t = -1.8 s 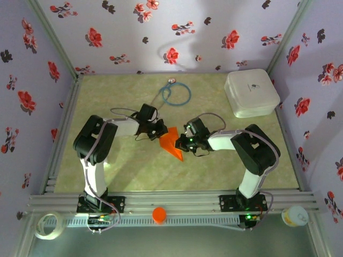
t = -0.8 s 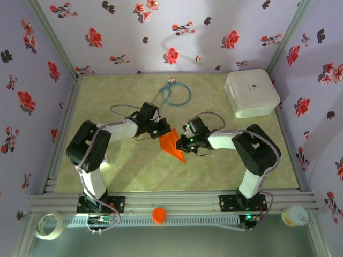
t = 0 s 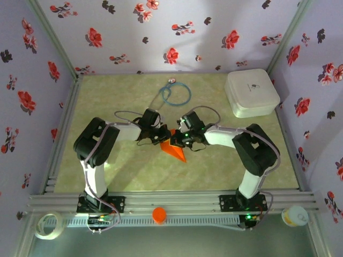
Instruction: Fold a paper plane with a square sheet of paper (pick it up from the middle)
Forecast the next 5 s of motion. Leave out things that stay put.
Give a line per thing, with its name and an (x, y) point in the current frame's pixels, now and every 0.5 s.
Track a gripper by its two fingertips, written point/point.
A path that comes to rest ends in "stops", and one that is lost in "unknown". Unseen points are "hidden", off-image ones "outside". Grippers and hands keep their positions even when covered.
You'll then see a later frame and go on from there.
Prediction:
robot's right gripper: (171, 144)/(171, 144) (174, 150)/(174, 151) (179, 155)/(179, 155) (173, 144)/(173, 144) (177, 151)/(178, 151) (184, 158)/(184, 158) (187, 159)/(190, 160) (186, 157)/(189, 159) (184, 158)/(187, 160) (181, 152)/(185, 155) (182, 152)/(182, 152)

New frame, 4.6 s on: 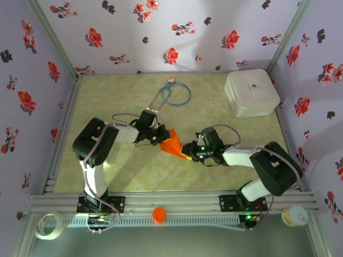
orange folded paper: (171, 143) (171, 143) (176, 141) (183, 134) (190, 126) (190, 129) (184, 138) (181, 144) stops
robot's left gripper: (171, 138)/(171, 138) (169, 138)/(170, 137) (168, 126)/(170, 124) (153, 124)/(160, 123) (136, 124)/(152, 124) (124, 125)/(140, 123) (129, 128)/(140, 126) (139, 131)/(145, 130) (141, 133)/(147, 131) (143, 133)/(147, 131) (156, 135)/(159, 134)
robot's right gripper: (181, 152)/(184, 154) (182, 152)/(182, 152) (187, 149)/(187, 149) (192, 145)/(192, 145) (203, 141)/(203, 141) (188, 150)/(188, 149) (179, 147)/(185, 146) (178, 149)/(180, 149) (179, 151)/(180, 152) (177, 151)/(178, 152) (180, 142)/(182, 143)

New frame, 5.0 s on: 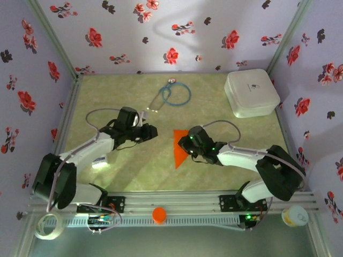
orange folded paper: (183, 146) (183, 146) (183, 146) (182, 147) (180, 153) stops
robot's left gripper: (156, 135)/(158, 134) (176, 139)/(177, 138) (181, 138)/(182, 138) (179, 147)/(179, 147) (175, 155)/(176, 155) (175, 145)/(176, 145) (175, 145)/(176, 145) (173, 148)/(173, 148) stops
robot's right gripper: (180, 142)/(182, 143) (189, 142)/(191, 143) (197, 141)/(203, 146) (193, 141)/(207, 149) (184, 142)/(197, 149) (186, 147)/(198, 153) (185, 147)/(195, 153) (183, 147)/(192, 153) (182, 144)/(189, 150) (183, 145)/(187, 148) (183, 144)/(186, 146)

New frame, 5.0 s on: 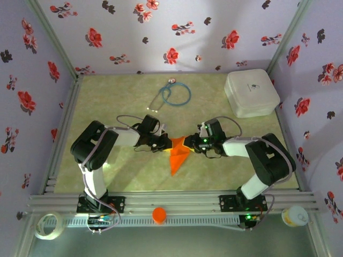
orange folded paper: (179, 153) (179, 152) (181, 149) (185, 146) stops
robot's left gripper: (173, 148)/(173, 148) (173, 148)/(173, 147) (170, 138)/(174, 137) (172, 150)/(178, 152) (178, 152)/(185, 157) (177, 154)/(185, 160) (177, 155)/(184, 160) stops
robot's right gripper: (183, 144)/(186, 146) (185, 146)/(185, 146) (188, 144)/(188, 145) (193, 142)/(193, 143) stops

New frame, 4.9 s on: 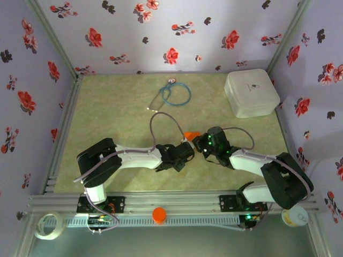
orange folded paper: (186, 145) (186, 145) (186, 146) (188, 146) (189, 147) (190, 147) (192, 148) stops
robot's left gripper: (178, 156)/(182, 159) (178, 155)/(182, 159) (180, 157)/(181, 158) (181, 157)/(182, 157) (183, 158)/(183, 158) (183, 158)/(184, 158) (186, 158)/(188, 159) (187, 159)/(188, 159) (189, 160)/(189, 160) stops
robot's right gripper: (193, 141)/(193, 141) (193, 141)/(193, 141) (193, 141)/(193, 142) (200, 140)/(204, 145) (205, 139)/(210, 145) (201, 143)/(206, 149) (197, 148)/(199, 151) (197, 149)/(197, 149) stops

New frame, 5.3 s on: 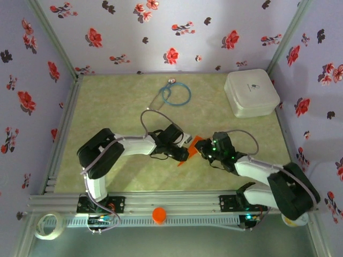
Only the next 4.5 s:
robot's left gripper: (187, 157)/(188, 157) (180, 156)/(182, 156) (180, 156)/(183, 159) (180, 155)/(183, 158) (181, 156)/(183, 159) (180, 155)/(182, 157) (180, 155)/(182, 157) (181, 156)/(181, 156) (187, 159)/(187, 159) (190, 160)/(190, 160)
robot's right gripper: (195, 145)/(197, 147) (201, 142)/(206, 150) (197, 141)/(202, 150) (195, 144)/(196, 145) (195, 143)/(195, 143) (195, 143)/(195, 143) (195, 143)/(195, 143) (195, 142)/(197, 146) (204, 142)/(208, 150) (204, 148)/(205, 149)

